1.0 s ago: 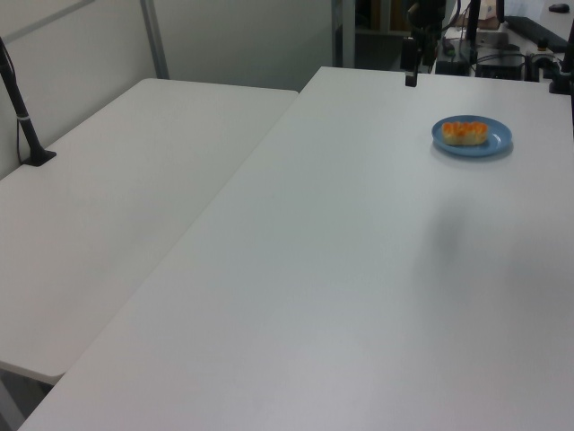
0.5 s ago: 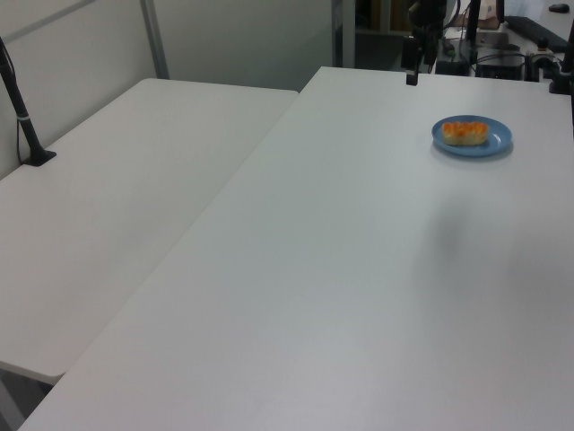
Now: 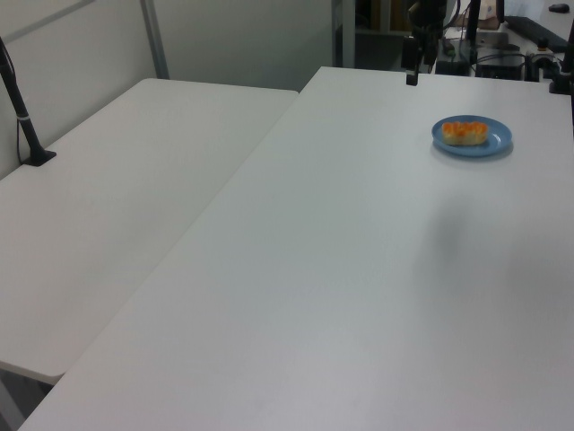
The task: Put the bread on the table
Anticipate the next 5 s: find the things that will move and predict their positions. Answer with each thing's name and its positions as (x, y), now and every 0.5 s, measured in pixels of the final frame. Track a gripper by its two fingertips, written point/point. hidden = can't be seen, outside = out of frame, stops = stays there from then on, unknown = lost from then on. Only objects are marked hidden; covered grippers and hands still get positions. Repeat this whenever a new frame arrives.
orange-topped bread: (465, 134) (465, 134) (465, 134) (465, 134) (465, 134) (465, 134) (458, 120) (425, 133) (389, 176) (380, 197) (380, 198)
gripper: (429, 65)/(413, 84) (441, 53)/(429, 72) (462, 66)/(451, 82) (471, 97)/(462, 113) (468, 121)/(463, 138) (467, 132)/(465, 141) (466, 119)/(465, 125) (426, 130)/(424, 137) (394, 171)/(389, 180) (387, 182)/(376, 203) (394, 126)/(380, 148)

